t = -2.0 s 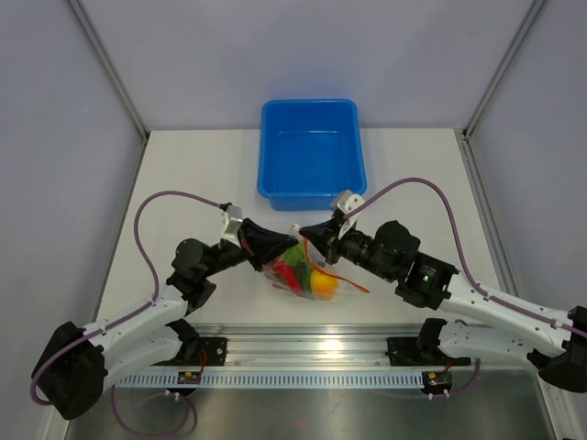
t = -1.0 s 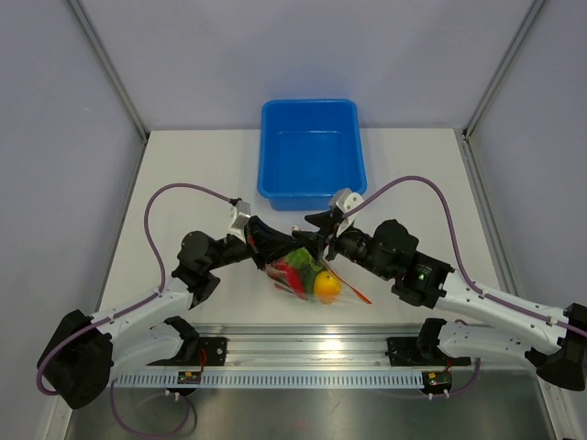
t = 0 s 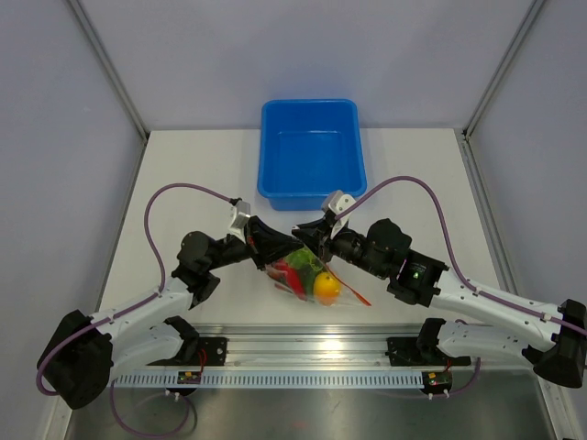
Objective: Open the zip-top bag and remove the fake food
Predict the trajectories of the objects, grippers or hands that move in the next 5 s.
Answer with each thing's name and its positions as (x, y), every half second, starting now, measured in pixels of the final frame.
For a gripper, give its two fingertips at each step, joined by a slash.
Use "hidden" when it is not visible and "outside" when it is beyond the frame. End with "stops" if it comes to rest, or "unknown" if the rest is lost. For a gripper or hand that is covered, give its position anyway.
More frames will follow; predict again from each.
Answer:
clear zip-top bag of fake food: (310, 273) (305, 269) (297, 265) (288, 261) (285, 262) (289, 264) (291, 265) (292, 266) (291, 266) (289, 267) (284, 267)
red toy chili pepper: (293, 279) (291, 276) (287, 273) (283, 270) (280, 269) (281, 271) (283, 273) (283, 275) (282, 276) stops
robot's left gripper: (303, 242)/(303, 242) (295, 235)/(296, 235) (289, 232)/(289, 232) (278, 227)/(278, 228) (271, 222)/(272, 224) (269, 218)/(272, 225) (264, 213)/(272, 226) (270, 215)/(278, 225) (275, 221)/(275, 221) (271, 221)/(271, 221) (263, 219)/(263, 219)
robot's right gripper: (294, 229)/(295, 227) (291, 227)/(292, 225) (282, 226)/(283, 225) (279, 226)/(280, 225) (277, 226)/(278, 225) (279, 229)/(280, 227) (279, 229)/(280, 228) (280, 230)/(281, 229) (280, 231)/(281, 230) (277, 231)/(278, 230) (270, 232)/(271, 231)

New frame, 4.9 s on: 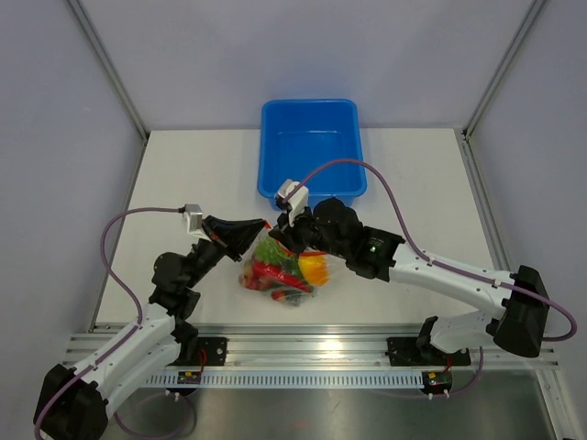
clear zip-top bag of fake food: (284, 267) (285, 268) (290, 272) (292, 272) (291, 272) (287, 271) (284, 269) (278, 267) (271, 262) stops
red toy chili pepper: (279, 276) (279, 277) (284, 280) (285, 282) (284, 282) (278, 281) (272, 280) (269, 277) stops
robot's left gripper: (263, 220)/(263, 220) (262, 217)/(266, 221) (265, 216)/(272, 226) (274, 223)/(276, 226) (275, 224)/(275, 224) (257, 219)/(257, 219) (245, 215)/(245, 215) (227, 214)/(227, 214) (224, 213)/(224, 213) (234, 213)/(234, 213) (237, 214)/(237, 214)
robot's right gripper: (271, 232)/(271, 231) (274, 236)/(275, 235) (277, 238)/(278, 236) (278, 239)/(279, 238) (279, 240)/(280, 239) (278, 242)/(278, 240) (290, 244)/(291, 243) (308, 246)/(309, 245) (309, 252)/(320, 239) (291, 247)/(302, 230) (275, 251)/(284, 235)

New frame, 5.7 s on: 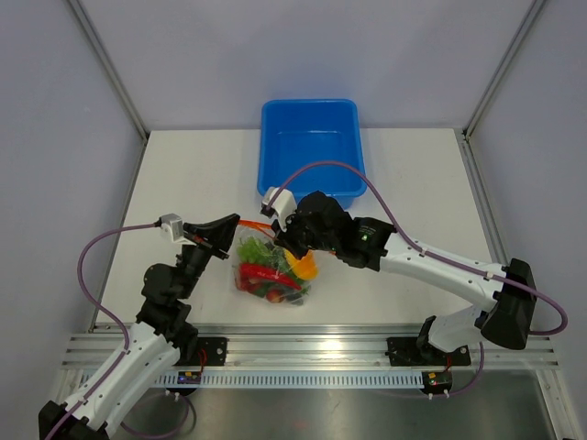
clear zip-top bag of fake food: (274, 262) (274, 263) (268, 264) (258, 269) (267, 270) (272, 273) stops
red toy chili pepper: (269, 274) (265, 274) (256, 274) (242, 270) (252, 270) (263, 272) stops
robot's left gripper: (238, 214)/(238, 214) (232, 212)/(233, 212) (185, 219)/(207, 208) (190, 218)/(206, 200) (221, 216)/(239, 201) (249, 213)/(272, 202) (259, 221)/(286, 213) (267, 223)/(286, 218) (282, 224)/(283, 224) (285, 222)/(285, 222) (272, 231)/(293, 227)
robot's right gripper: (276, 241)/(276, 241) (263, 246)/(263, 246) (249, 244)/(249, 244) (251, 233)/(251, 233) (278, 238)/(278, 238) (279, 242)/(279, 242) stops

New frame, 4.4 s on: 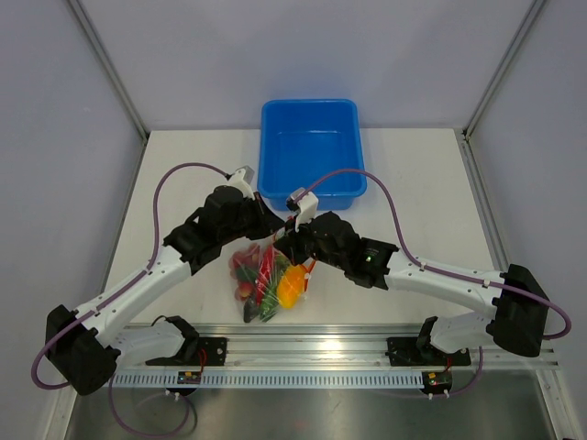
red toy chili pepper: (265, 271) (266, 272) (267, 272) (267, 272) (267, 273) (267, 273) (263, 274) (260, 274) (258, 273) (257, 271) (253, 270)
robot's left gripper: (284, 223)/(284, 223) (273, 230)/(294, 226) (271, 233)/(290, 230) (276, 235)/(284, 234) (282, 234)/(282, 234) (283, 235)/(283, 235) (282, 233)/(282, 233) (275, 229)/(275, 229) stops
robot's right gripper: (275, 243)/(275, 243) (276, 244)/(276, 244) (278, 244)/(278, 244) (277, 244)/(277, 244) (276, 245)/(276, 245) (288, 232)/(290, 231) (290, 237)/(300, 233) (274, 245)/(295, 239) (273, 250)/(291, 246) (268, 251)/(283, 248) (262, 252)/(278, 250)

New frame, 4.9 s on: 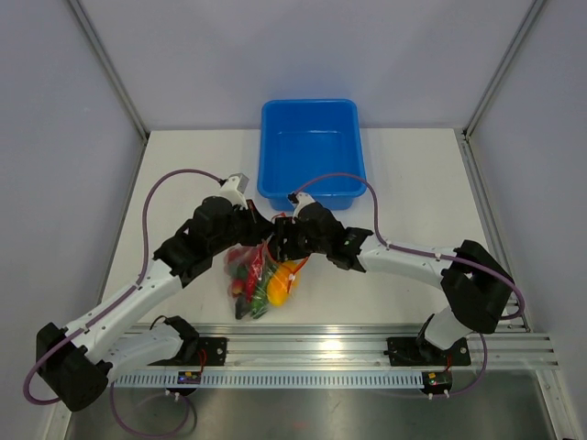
robot's left gripper: (276, 227)/(276, 227) (276, 224)/(276, 224) (274, 226)/(274, 226) (276, 225)/(276, 225) (279, 228)/(279, 228) (288, 233)/(288, 233) (292, 236)/(292, 236) (287, 229)/(288, 229) (265, 227)/(283, 226) (226, 235)/(255, 228) (230, 253)/(254, 246)
robot's right gripper: (263, 253)/(279, 250) (258, 250)/(274, 250) (256, 249)/(268, 251) (261, 253)/(272, 253) (264, 260)/(274, 257) (272, 270)/(284, 264) (268, 283)/(285, 270) (285, 267)/(302, 258) (294, 256)/(312, 249) (299, 257)/(317, 250) (293, 266)/(306, 261)

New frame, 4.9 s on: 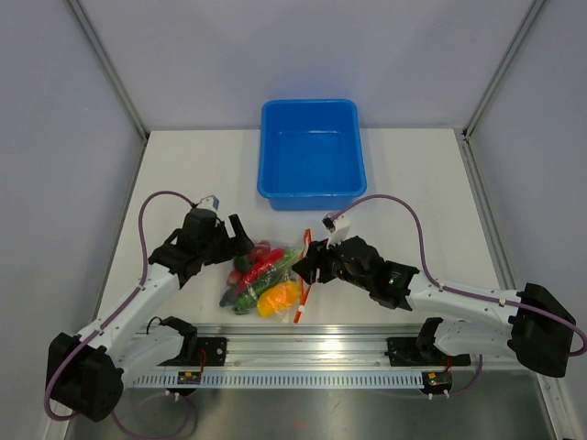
clear zip-top bag of fake food: (265, 279) (268, 278) (262, 272) (241, 250) (243, 251) stops
red toy chili pepper: (259, 268) (262, 269) (259, 265) (250, 253) (266, 256) (272, 256) (272, 256) (272, 256) (272, 252) (284, 248) (306, 241)
robot's left gripper: (227, 252)/(252, 244) (244, 251)/(248, 250) (237, 242)/(237, 242) (225, 219)/(225, 219) (225, 220)/(225, 220) (224, 216)/(224, 216) stops
robot's right gripper: (293, 266)/(307, 260) (295, 268)/(301, 266) (286, 266)/(286, 266) (258, 265)/(269, 260) (271, 264)/(288, 254) (287, 259)/(309, 245) (289, 271)/(305, 250) (283, 269)/(295, 247) (285, 259)/(290, 250) (294, 256)/(301, 247) (316, 255)/(325, 249)

